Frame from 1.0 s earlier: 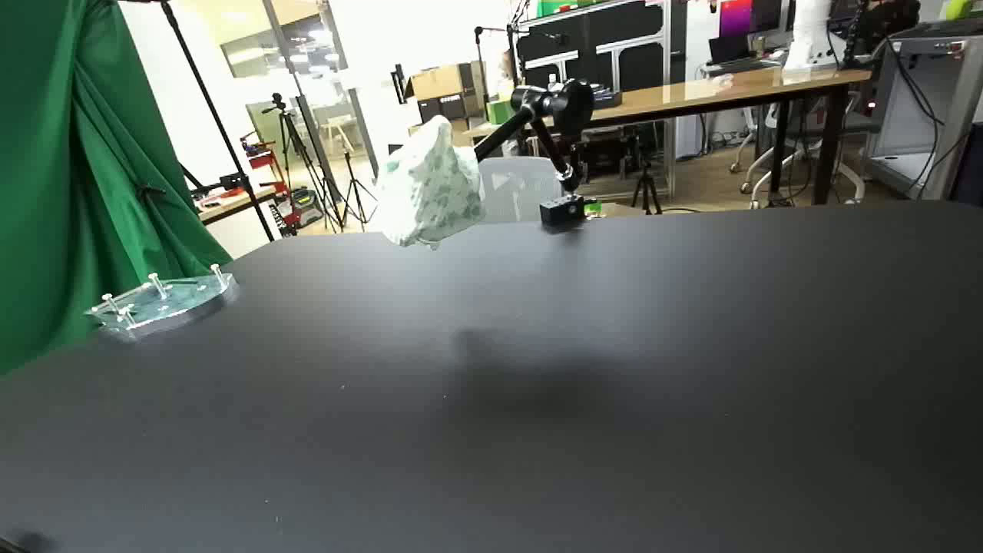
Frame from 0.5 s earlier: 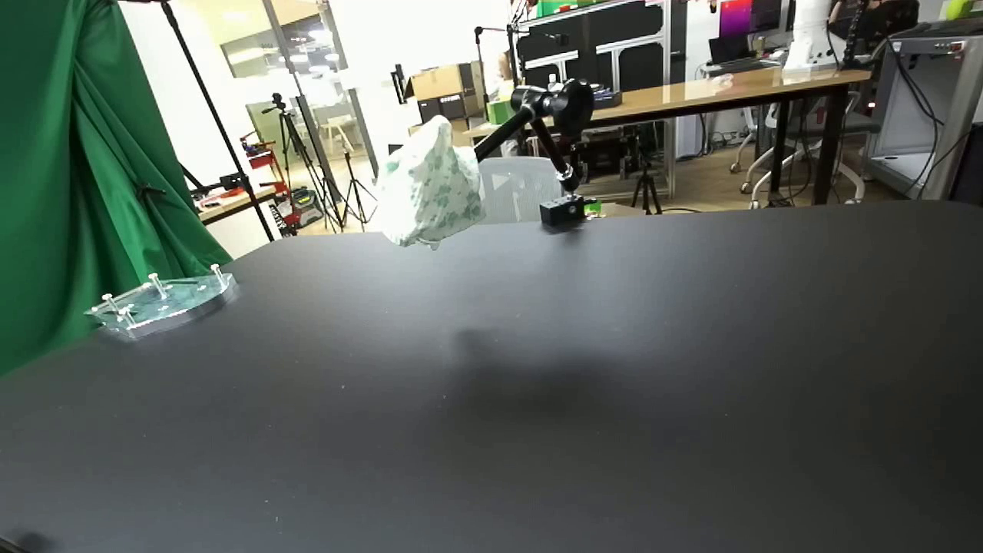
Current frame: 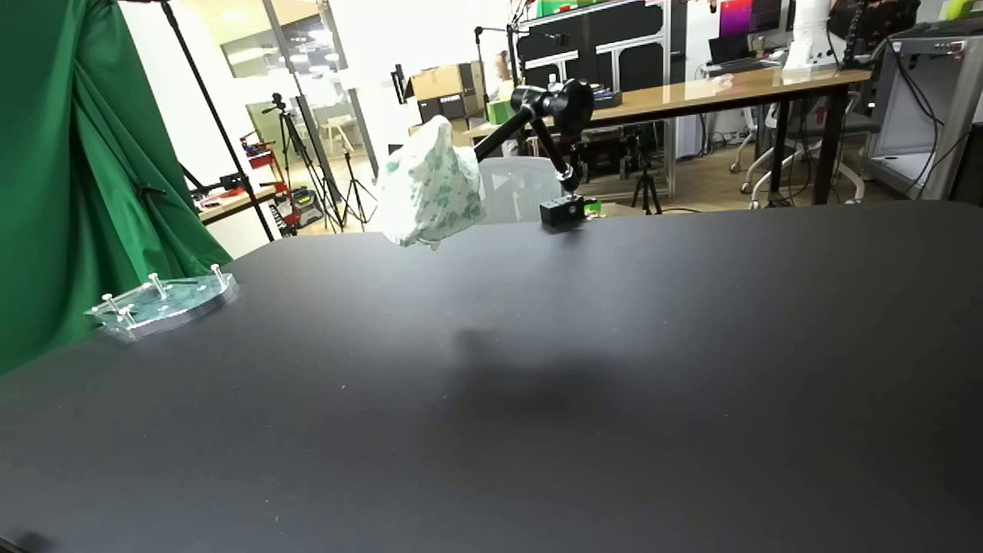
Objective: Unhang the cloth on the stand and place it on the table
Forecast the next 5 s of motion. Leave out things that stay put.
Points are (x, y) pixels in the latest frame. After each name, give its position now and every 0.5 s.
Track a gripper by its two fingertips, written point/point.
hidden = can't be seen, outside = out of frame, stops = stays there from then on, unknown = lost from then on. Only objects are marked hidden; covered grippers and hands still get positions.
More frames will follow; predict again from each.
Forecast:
black two-finger Robotiq gripper: outside outside outside (381, 58)/(472, 29) (383, 84)/(472, 66) (385, 108)/(472, 98) (402, 130)/(458, 126) (415, 135)/(441, 135) (417, 129)/(428, 129) (404, 114)/(415, 114) (379, 110)/(390, 110)

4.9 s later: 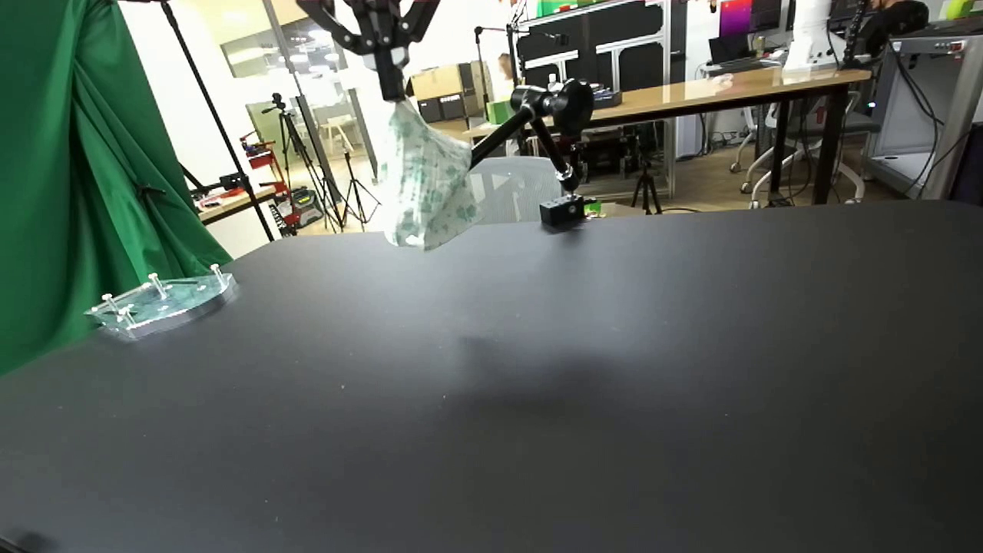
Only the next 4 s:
white cloth with green floral print: (425, 181) (412, 207) (398, 233) (397, 301) (396, 368) (407, 369) (419, 361) (430, 355) (429, 380)
black two-finger Robotiq gripper: (389, 100)/(399, 100) (351, 139)/(364, 138) (313, 178)/(329, 177) (326, 224)/(342, 223) (338, 270)/(355, 269) (372, 273)/(398, 271) (409, 268)/(447, 266) (440, 261)/(489, 257) (375, 208)/(455, 197)

